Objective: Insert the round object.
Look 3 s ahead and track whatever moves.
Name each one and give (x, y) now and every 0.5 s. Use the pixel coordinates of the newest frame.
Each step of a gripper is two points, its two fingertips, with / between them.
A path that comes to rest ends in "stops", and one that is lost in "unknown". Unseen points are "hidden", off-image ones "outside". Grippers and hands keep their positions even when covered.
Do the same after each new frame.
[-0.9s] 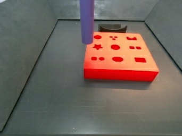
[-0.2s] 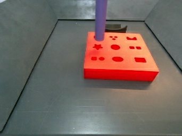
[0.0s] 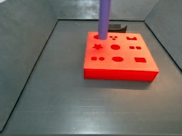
purple cylinder: (104, 15) (112, 17) (118, 19) (119, 23) (119, 26) (118, 33) (117, 38)
robot gripper: outside outside outside outside (116, 9)/(129, 9) (114, 19)/(127, 19) (113, 25)/(125, 26)

